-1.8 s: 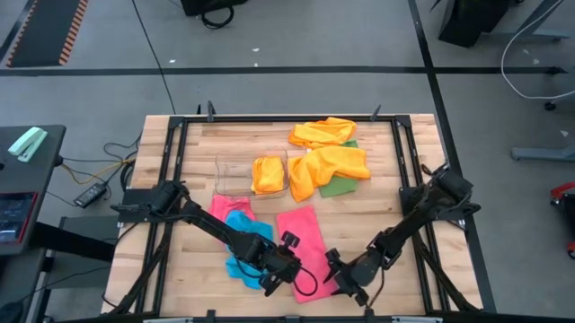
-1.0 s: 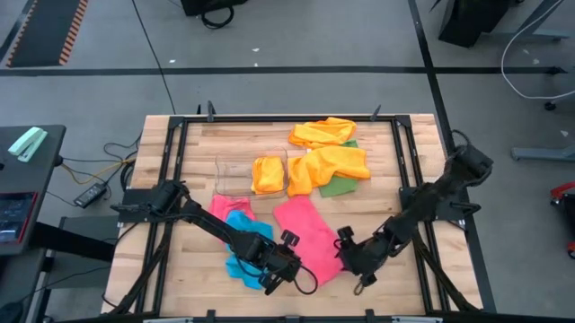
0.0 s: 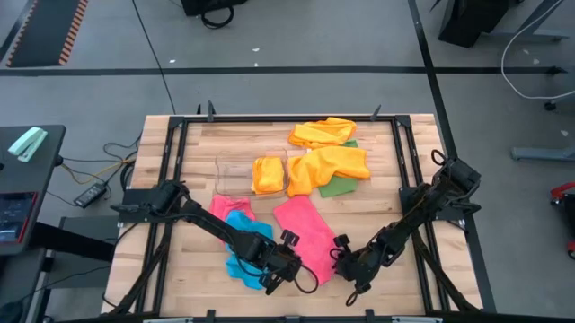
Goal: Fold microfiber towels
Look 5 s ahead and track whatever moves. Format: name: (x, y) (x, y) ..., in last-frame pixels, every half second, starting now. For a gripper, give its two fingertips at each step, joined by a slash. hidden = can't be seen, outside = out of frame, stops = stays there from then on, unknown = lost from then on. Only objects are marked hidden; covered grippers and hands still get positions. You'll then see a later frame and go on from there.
pink microfiber towel: (309, 239) (309, 239) (323, 255) (320, 250) (316, 245) (313, 239) (311, 234) (310, 229) stops
robot's left gripper: (292, 260)/(290, 264) (291, 261)/(289, 265) (293, 260)/(292, 264) (294, 259)/(292, 262) (286, 259)/(284, 262) (283, 260)/(281, 262) (283, 260)/(282, 262) (283, 260)/(282, 262) (283, 260)/(282, 262) (283, 260)/(282, 262) (296, 241)/(296, 244)
robot's right gripper: (336, 269)/(334, 265) (339, 269)/(338, 269) (351, 283)/(351, 282) (347, 275)/(347, 275) (328, 257)/(327, 257) (312, 233)/(312, 233) (306, 223)/(306, 223) (306, 213)/(306, 211) (309, 211)/(308, 207) (313, 222)/(311, 212) (328, 239)/(326, 230)

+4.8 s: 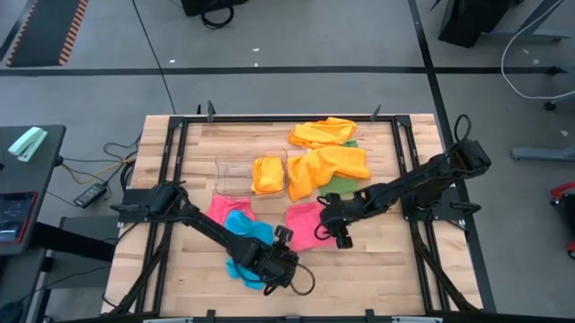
pink microfiber towel: (310, 226) (310, 225) (311, 224) (311, 226) (312, 228) (311, 228) (310, 228) (312, 232) (318, 240) (325, 247) (325, 250)
robot's left gripper: (289, 252)/(289, 253) (303, 225)/(303, 229) (305, 208)/(305, 212) (310, 215)/(309, 220) (306, 235)/(305, 240) (302, 233)/(301, 237) (302, 230)/(301, 235) (303, 235)/(302, 239) (302, 244)/(301, 246) (313, 242)/(312, 245) (311, 246)/(311, 247)
robot's right gripper: (324, 233)/(322, 223) (321, 237)/(319, 227) (325, 224)/(324, 214) (328, 229)/(328, 216) (323, 256)/(318, 241) (316, 250)/(311, 233) (316, 243)/(314, 234) (320, 253)/(320, 252) (329, 266)/(329, 265) stops

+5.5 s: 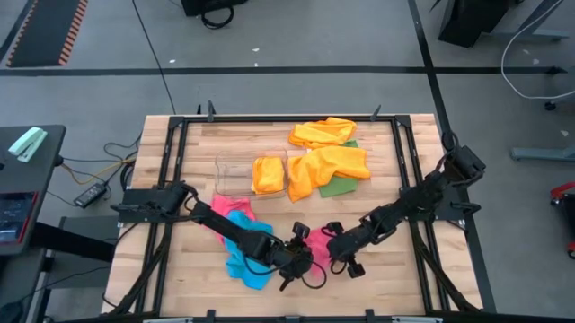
pink microfiber towel: (323, 249) (321, 247) (320, 245) (319, 244) (319, 241) (319, 236) stops
robot's right gripper: (329, 260)/(329, 260) (328, 259)/(328, 258) (326, 259)/(326, 258) (324, 259)/(324, 258) (321, 248)/(321, 248) (316, 235)/(316, 234) (317, 229)/(317, 226) (313, 226)/(312, 218) (308, 231)/(306, 222) (312, 249)/(308, 239) (308, 245)/(305, 230)

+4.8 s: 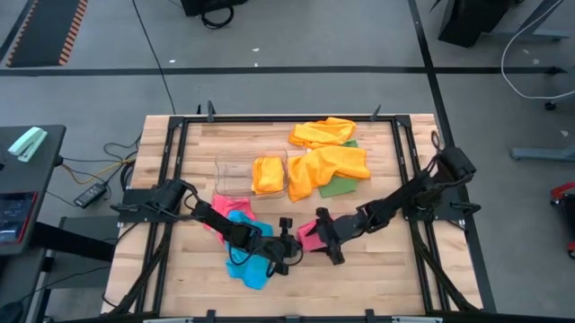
robot's left gripper: (304, 246)/(304, 247) (304, 247)/(304, 247) (302, 249)/(301, 253) (309, 237)/(309, 243) (305, 235)/(306, 242) (304, 235)/(305, 245) (303, 234)/(303, 246) (302, 234)/(302, 246) (298, 232)/(300, 243) stops
robot's right gripper: (310, 251)/(306, 236) (307, 246)/(304, 231) (309, 247)/(306, 232) (309, 247)/(306, 233) (309, 247)/(306, 232) (314, 241)/(312, 226) (323, 236)/(322, 221) (346, 226)/(347, 212) (326, 249)/(322, 233) (312, 248)/(306, 232) (321, 229)/(316, 215)

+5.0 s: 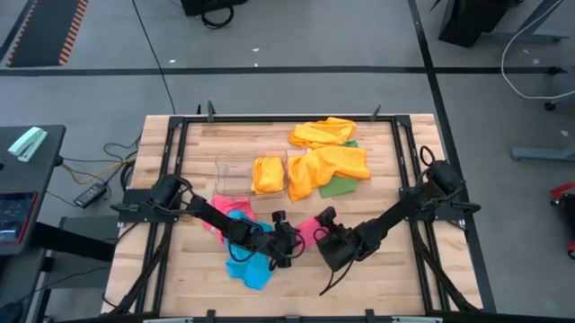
pink microfiber towel: (313, 232) (310, 232) (307, 231) (306, 226) (305, 226) (306, 227) (309, 224) (286, 199) (257, 169) (233, 147) (231, 154)
robot's left gripper: (297, 230)/(298, 240) (297, 231)/(298, 241) (296, 234)/(297, 244) (305, 235)/(305, 252) (310, 217)/(312, 235) (310, 223)/(310, 234) (301, 224)/(300, 225) (278, 196)/(278, 197) (251, 147)/(252, 148) (229, 137)/(230, 139) (226, 139)/(227, 141)
robot's right gripper: (321, 229)/(316, 215) (318, 232)/(313, 220) (316, 231)/(315, 227) (321, 227)/(321, 225) (315, 225)/(316, 223) (315, 228)/(315, 225) (329, 235)/(328, 224) (343, 231)/(344, 219) (340, 230)/(341, 219) stops

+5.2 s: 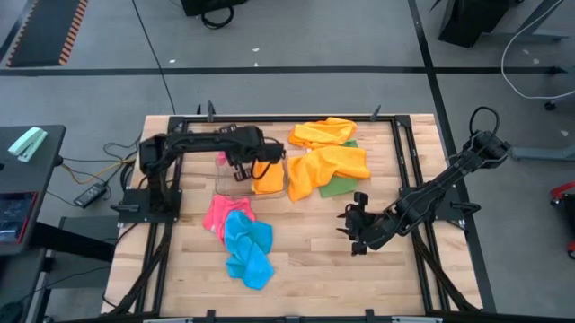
pink microfiber towel: (230, 157) (233, 167) (236, 170) (239, 173) (241, 175) (242, 177) stops
robot's left gripper: (229, 152)/(229, 154) (231, 165)/(231, 167) (232, 171)/(233, 173) (236, 175)/(237, 177) (237, 170)/(239, 182) (238, 158)/(240, 171) (245, 177)/(246, 186) (249, 174)/(250, 182) (270, 209)/(268, 218) (273, 222)/(268, 228) (273, 225)/(268, 230)

